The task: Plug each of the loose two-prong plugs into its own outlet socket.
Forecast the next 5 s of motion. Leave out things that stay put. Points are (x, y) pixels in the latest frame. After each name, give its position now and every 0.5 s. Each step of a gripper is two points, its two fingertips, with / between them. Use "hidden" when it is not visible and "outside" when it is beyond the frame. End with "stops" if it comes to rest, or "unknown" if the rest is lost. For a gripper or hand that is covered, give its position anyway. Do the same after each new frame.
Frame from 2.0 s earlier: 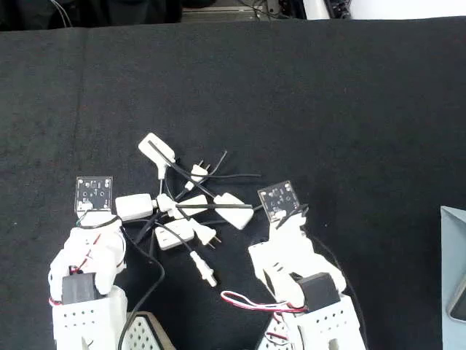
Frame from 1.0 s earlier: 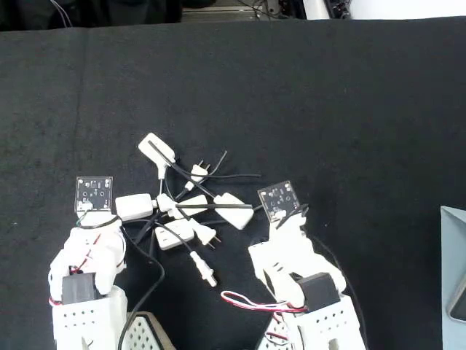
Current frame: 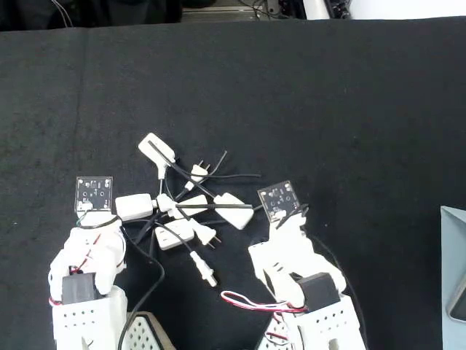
white outlet socket: (157, 149) (157, 149) (157, 149) (157, 149) (157, 149) (157, 149) (157, 149) (157, 149) (161, 147) (170, 140) (180, 129)
white two-prong plug: (205, 233) (205, 233) hidden hidden hidden hidden hidden hidden hidden (254, 222) (272, 237)
left gripper: (103, 230)/(96, 230) (102, 229)/(95, 229) (94, 228)/(87, 228) (82, 227)/(75, 229) (69, 226)/(62, 229) (67, 226)/(60, 229) (67, 226)/(60, 229) (68, 226)/(60, 229) (73, 224)/(65, 227) (79, 222)/(71, 223) (79, 222)/(71, 223)
right gripper: (271, 239)/(278, 236) (267, 240)/(274, 237) (252, 237)/(260, 232) (230, 230)/(239, 222) (208, 224)/(219, 213) (193, 229)/(208, 216) (191, 233)/(206, 218) (193, 232)/(205, 221) (213, 223)/(220, 216) (245, 217)/(253, 212) (263, 231)/(271, 226)

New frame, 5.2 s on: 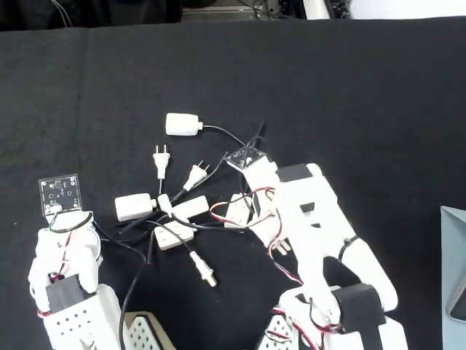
white two-prong plug: (279, 243) (279, 251) (277, 254) (280, 254) (279, 257) (278, 260) (278, 260) (279, 247) (280, 237) hidden hidden
left gripper: (79, 222)/(71, 223) (79, 222)/(71, 223) (79, 222)/(71, 223) (79, 222)/(71, 223) (79, 222)/(71, 223) (79, 222)/(71, 223) (79, 222)/(71, 223) (79, 221)/(71, 222) (74, 212)/(67, 213) (72, 174)/(67, 175) (129, 159)/(125, 159)
right gripper: (270, 237)/(278, 232) (270, 245)/(278, 240) (269, 249)/(277, 244) (270, 249)/(281, 243) (269, 256)/(287, 246) (270, 255)/(282, 249) (271, 254)/(280, 249) (272, 242)/(282, 237) (273, 223)/(281, 219) (259, 191)/(268, 187) (221, 211)/(228, 206)

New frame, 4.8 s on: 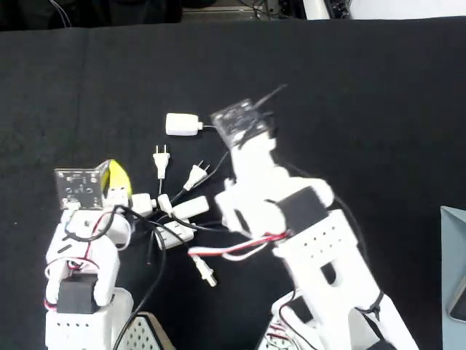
white two-prong plug: hidden (189, 227) (192, 229) hidden hidden hidden hidden hidden hidden hidden (124, 203)
white two-prong plug: (197, 175) (197, 175) (197, 175) (197, 175) (197, 175) (197, 175) (197, 175) (194, 172) (179, 153) (172, 148) (172, 148)
white two-prong plug: (165, 204) (165, 204) (165, 204) hidden (165, 204) (165, 204) (165, 204) (165, 203) (164, 198) (163, 195) (163, 195)
left gripper: (113, 160)/(108, 160) (147, 158)/(144, 156) (176, 172)/(173, 169) (196, 189)/(193, 186) (149, 183)/(145, 182) (122, 189)/(115, 186) (129, 199)/(121, 194) (142, 211)/(130, 204) (144, 208)/(129, 201) (144, 200)/(115, 188) (103, 180)/(79, 174)
right gripper: (234, 197)/(242, 192) (205, 227)/(211, 221) (198, 235)/(205, 228) (201, 234)/(208, 227) (218, 229)/(235, 217) (231, 227)/(254, 213) (240, 225)/(264, 212) (240, 225)/(264, 212) (240, 225)/(264, 213) (237, 225)/(261, 212) (214, 222)/(237, 206)

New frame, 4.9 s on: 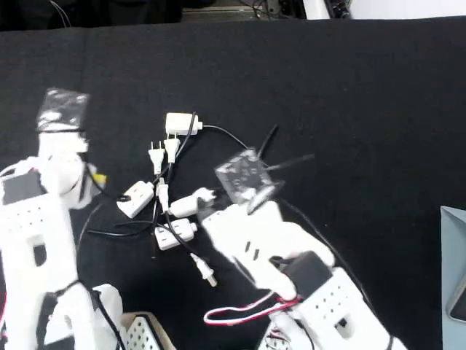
white two-prong plug: (172, 148) (172, 148) (172, 148) (172, 148) (172, 148) (172, 148) (158, 132) (158, 123) (184, 135) (199, 143) hidden
left gripper: (106, 179)/(80, 171) (84, 191)/(74, 193) (68, 194)/(63, 200) stops
right gripper: (222, 222)/(246, 207) (165, 217)/(182, 197) (137, 212)/(153, 191) (131, 210)/(146, 188) (130, 209)/(143, 190) (129, 207)/(141, 189) (123, 188)/(135, 171) (143, 156)/(156, 141) (204, 113)/(220, 103) (237, 90)/(261, 82) (206, 131)/(225, 121)

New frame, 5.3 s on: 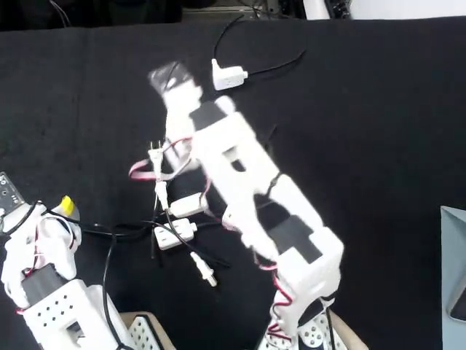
white two-prong plug: (203, 268) (203, 268) (203, 268) hidden hidden (204, 266) (205, 263) hidden hidden (232, 266) (232, 266)
white two-prong plug: (162, 192) (162, 192) (162, 192) (163, 192) (163, 188) (162, 184) (162, 184) hidden hidden (239, 161) (239, 161)
right gripper: (187, 155)/(204, 144) (193, 195)/(209, 182) (199, 234)/(214, 220) (194, 256)/(208, 241) (193, 269)/(207, 254) (199, 268)/(210, 257) (217, 251)/(225, 244) (238, 234)/(247, 228) (234, 248)/(244, 241) (231, 262)/(241, 254) (228, 270)/(240, 260)

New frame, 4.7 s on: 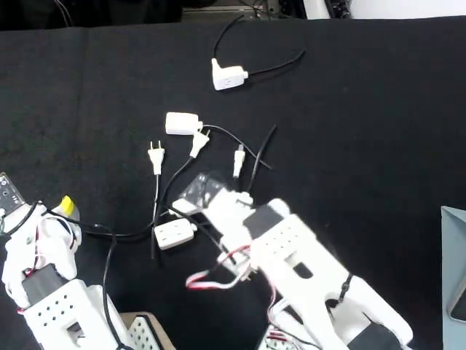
white two-prong plug: (232, 266) (232, 266) (232, 265) (232, 262) (234, 261) (234, 258) (234, 256) (234, 254) (234, 253) hidden hidden
left gripper: (67, 195)/(61, 201) (66, 194)/(61, 200) (66, 194)/(60, 200) (66, 194)/(60, 200) (66, 194)/(60, 200) (66, 194)/(60, 200) (66, 194)/(60, 200) (66, 194)/(60, 200) (66, 194)/(60, 200) (72, 192)/(67, 198) (114, 174)/(109, 179)
right gripper: (230, 268)/(240, 259) (226, 272)/(240, 260) (224, 269)/(238, 257) (229, 264)/(241, 254) (233, 264)/(242, 256) (233, 261)/(241, 253) (232, 257)/(240, 250) (232, 256)/(240, 248) (232, 254)/(240, 247) (225, 223)/(233, 216) (195, 220)/(202, 213)

